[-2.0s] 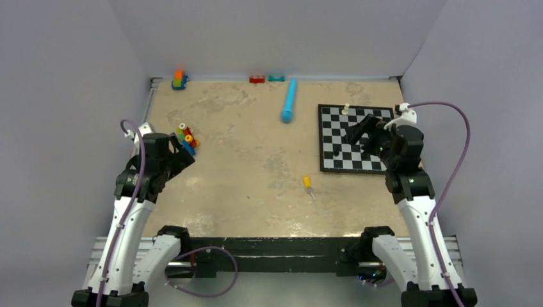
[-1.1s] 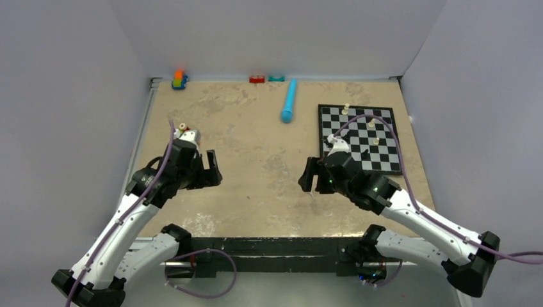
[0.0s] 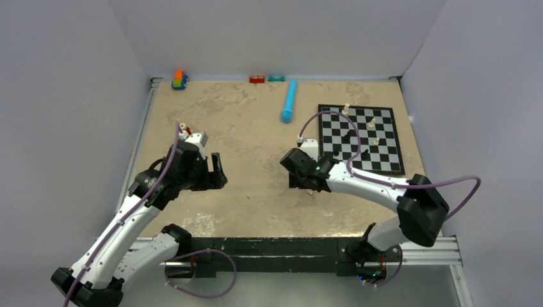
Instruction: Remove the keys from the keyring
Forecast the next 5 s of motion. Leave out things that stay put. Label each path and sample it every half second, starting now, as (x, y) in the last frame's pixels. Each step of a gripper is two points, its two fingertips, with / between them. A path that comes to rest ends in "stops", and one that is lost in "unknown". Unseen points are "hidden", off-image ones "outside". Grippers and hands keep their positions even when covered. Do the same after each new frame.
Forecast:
keyring with metal key and yellow tag: (309, 187) (309, 187) (309, 187) (310, 189) hidden (287, 166) (271, 153) (259, 154) stops
robot's left gripper: (204, 181)/(226, 180) (205, 181)/(226, 180) (205, 181)/(226, 180) (205, 181)/(226, 180) (207, 181)/(228, 180) (227, 179)/(240, 186) (239, 161)/(247, 171) (243, 146)/(249, 156) (246, 143)/(251, 152) (253, 145)/(257, 152) (255, 149)/(255, 149)
robot's right gripper: (296, 181)/(311, 180) (301, 177)/(311, 177) (302, 176)/(311, 176) (305, 178)/(307, 178) (305, 177)/(305, 177) (278, 156)/(278, 156) (265, 133)/(265, 133) (256, 136)/(256, 136) (253, 137)/(253, 137) (248, 137)/(248, 137) (249, 136)/(249, 136)

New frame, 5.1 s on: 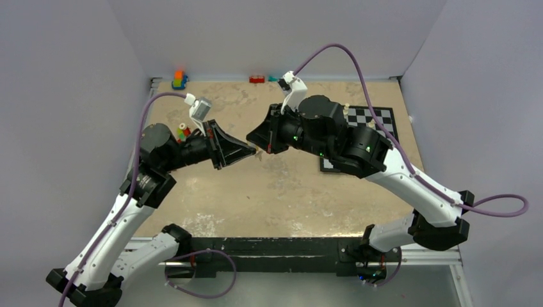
keyring with metal key and yellow tag: (258, 152) hidden hidden (240, 131) (238, 126) (241, 125) (243, 126) (241, 127) (236, 124) (234, 122) (232, 120)
robot's left gripper: (255, 149)/(255, 149) (254, 150)/(254, 150) (252, 147)/(252, 147) (244, 134)/(244, 134) (240, 132)/(240, 132) (244, 128)/(244, 128) (244, 129)/(244, 129) (241, 128)/(241, 128) (237, 125)/(237, 125) (236, 121)/(236, 121) (233, 118)/(233, 118)
robot's right gripper: (249, 136)/(249, 136) (238, 138)/(255, 133) (262, 135)/(278, 126) (274, 148)/(279, 125) (258, 150)/(256, 126) (251, 146)/(248, 126) (248, 135)/(248, 133) (248, 136)/(248, 133) (248, 132)/(248, 132) (245, 131)/(245, 131) (243, 130)/(243, 130)

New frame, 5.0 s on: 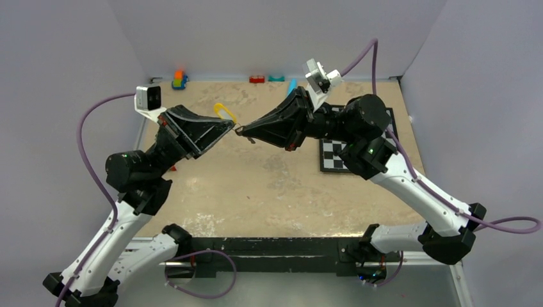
keyring with metal key and yellow tag: (232, 120) (230, 117) (229, 117) (221, 113) (222, 113) (225, 109) (225, 112) (224, 112) (229, 117) (237, 126) (245, 134)
robot's left gripper: (233, 118)/(233, 118) (231, 115)/(231, 115) (230, 114)/(230, 114) (226, 111)/(226, 111) (227, 111)/(227, 111) (231, 109)/(231, 109) (229, 109)/(229, 109) (229, 109)/(229, 109) (229, 110)/(229, 110) (231, 110)/(230, 111) (250, 120)/(242, 126)
robot's right gripper: (243, 130)/(243, 130) (240, 129)/(240, 129) (239, 129)/(239, 129) (238, 136)/(237, 127) (241, 129)/(240, 109) (228, 122)/(228, 117) (235, 124)/(235, 116) (233, 123)/(232, 117) (232, 121)/(232, 118) (233, 119)/(233, 119) (245, 125)/(245, 125)

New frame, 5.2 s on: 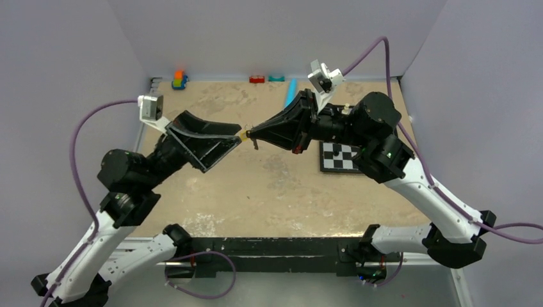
keyring with metal key and yellow tag: (248, 137) (254, 156) (255, 167) (255, 168) (255, 170) (256, 172) (257, 172) (257, 167) (258, 161) (259, 154) (255, 145)
robot's left gripper: (240, 126)/(240, 137) (222, 146)/(228, 159) (242, 152)/(245, 161) (246, 154)/(248, 162) (251, 156)/(252, 161) (252, 160)/(252, 161) (254, 162)/(254, 162) (255, 156)/(255, 156) (254, 151)/(254, 151) (253, 142)/(253, 142) (250, 134)/(250, 134)
robot's right gripper: (251, 130)/(251, 130) (254, 151)/(254, 151) (253, 159)/(253, 159) (254, 160)/(254, 160) (254, 162)/(254, 162) (254, 164)/(254, 164) (256, 165)/(256, 165) (254, 162)/(255, 146) (259, 155)/(259, 146) (255, 148)/(255, 147) (254, 148)/(254, 145)

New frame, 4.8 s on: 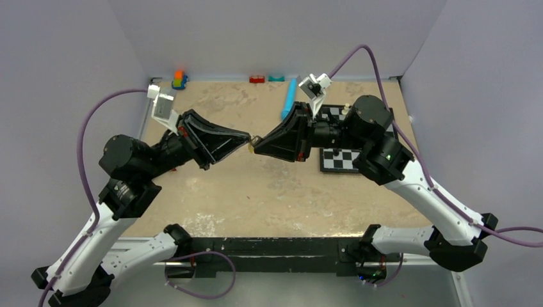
keyring with metal key and yellow tag: (255, 145) (255, 145) (257, 148) (257, 148) (253, 140) (250, 133) (249, 136) (255, 138) (255, 136) (255, 135) (248, 126)
robot's left gripper: (250, 135)/(250, 135) (250, 134)/(250, 134) (251, 135)/(251, 135) (251, 134)/(251, 134) (248, 125)/(248, 125) (246, 119)/(246, 119) (245, 122)/(245, 122) (252, 123)/(252, 123) (251, 121)/(251, 121) (250, 120)/(250, 120) (247, 110)/(247, 110)
robot's right gripper: (254, 149)/(254, 146) (253, 144)/(254, 143) (253, 144)/(253, 140) (253, 141)/(253, 141) (249, 134)/(249, 134) (247, 130)/(247, 127) (251, 132)/(252, 124) (253, 127)/(254, 123) stops

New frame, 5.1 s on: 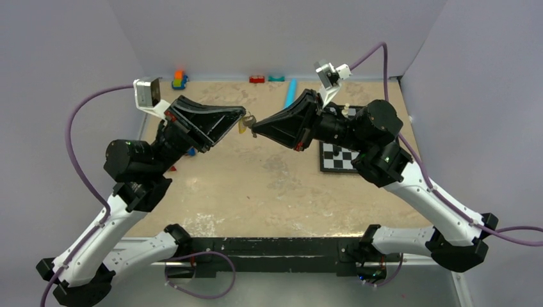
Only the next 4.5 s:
keyring with metal key and yellow tag: (247, 125) (244, 123) (247, 125) (249, 133) (254, 149) (257, 165) (256, 166) (256, 167) (256, 165) (256, 153)
robot's left gripper: (243, 108)/(243, 108) (242, 109)/(242, 109) (244, 109)/(244, 109) (244, 112)/(244, 118) (224, 133)/(230, 154) (242, 149)/(243, 167) (253, 149)/(253, 159) (253, 153)/(253, 162) (252, 158)/(252, 158) (256, 140)/(256, 140)
robot's right gripper: (253, 127)/(253, 126) (251, 132)/(252, 122) (247, 127)/(248, 123) (248, 128)/(248, 128) (256, 153)/(256, 153) (258, 163)/(258, 163) (256, 164)/(256, 164) (257, 164)/(257, 164) (256, 163)/(256, 163) (256, 148)/(256, 148)

